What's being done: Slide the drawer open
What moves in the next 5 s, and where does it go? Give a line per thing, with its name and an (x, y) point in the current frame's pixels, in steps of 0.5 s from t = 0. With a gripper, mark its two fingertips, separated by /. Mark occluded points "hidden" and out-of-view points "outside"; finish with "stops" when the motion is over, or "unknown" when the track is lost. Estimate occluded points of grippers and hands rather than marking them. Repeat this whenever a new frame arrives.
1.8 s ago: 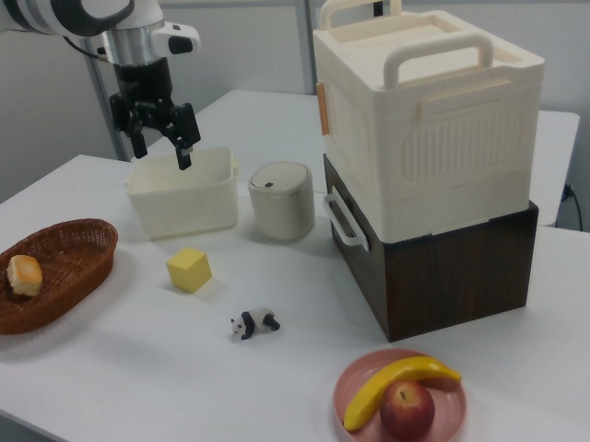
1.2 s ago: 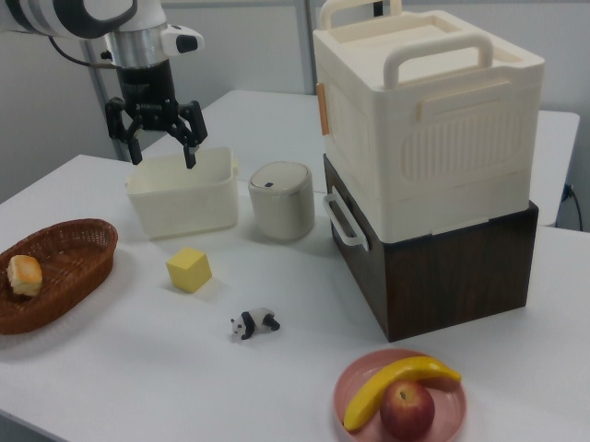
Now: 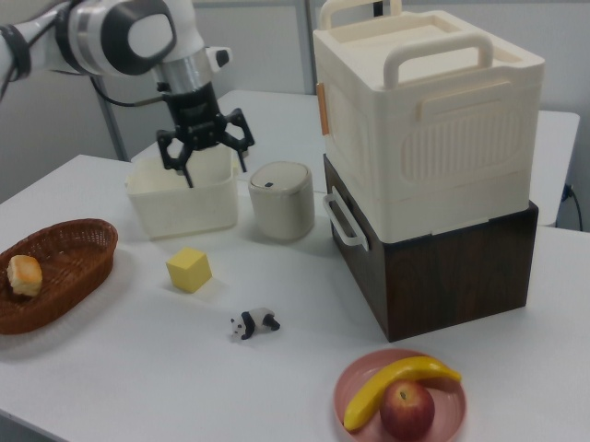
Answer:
gripper: (241, 171)/(192, 186) (280, 172)/(235, 189) (300, 179)/(257, 198) (324, 185)/(283, 206) (332, 191)/(291, 212) (334, 199)/(293, 220) (339, 202)/(299, 224) (340, 209)/(300, 231) (338, 215)/(305, 234) (336, 220)/(311, 234) (340, 209)/(315, 223)

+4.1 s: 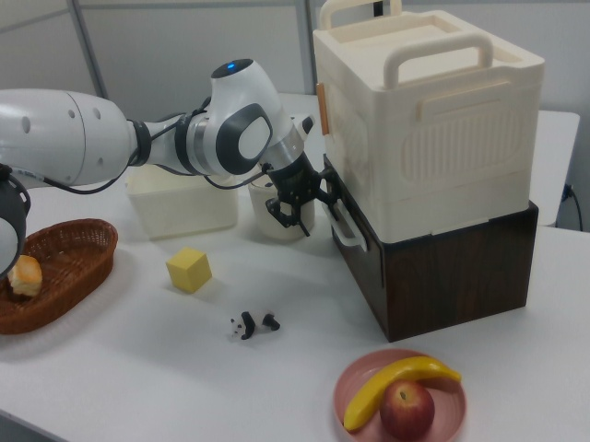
wooden drawer with white handle: (413, 210) (413, 210) (413, 210) (413, 210) (413, 210) (413, 210) (411, 210) (410, 211) (410, 211) (408, 212) (398, 214)
gripper: (337, 218)/(308, 234) (337, 220)/(311, 234) (340, 209)/(315, 223) (339, 209)/(316, 222) (335, 209)/(314, 220) (331, 211)/(320, 217) (331, 211)/(321, 217) (328, 212)/(323, 215) (328, 212)/(323, 215) (328, 212)/(322, 215) (320, 214)/(315, 217)

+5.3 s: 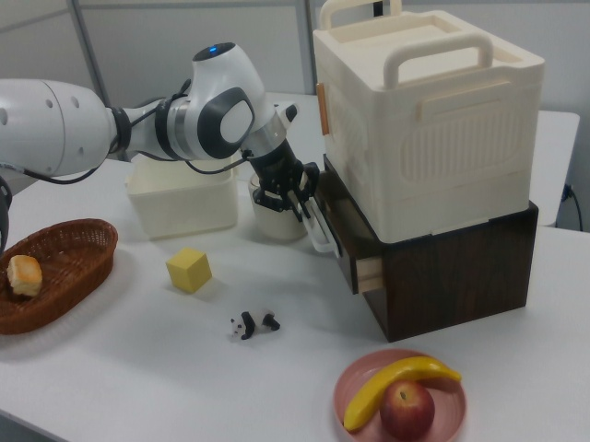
wooden drawer with white handle: (390, 215) (374, 219) (358, 223) (347, 226) (342, 227) stops
gripper: (309, 217)/(304, 219) (289, 219)/(283, 221) (273, 221)/(268, 223) (263, 227)/(258, 229) (260, 230)/(255, 232) (258, 232)/(253, 234) (258, 231)/(250, 234) (258, 220)/(250, 223) (244, 202)/(219, 206) (213, 180)/(179, 177) (203, 162)/(170, 153)

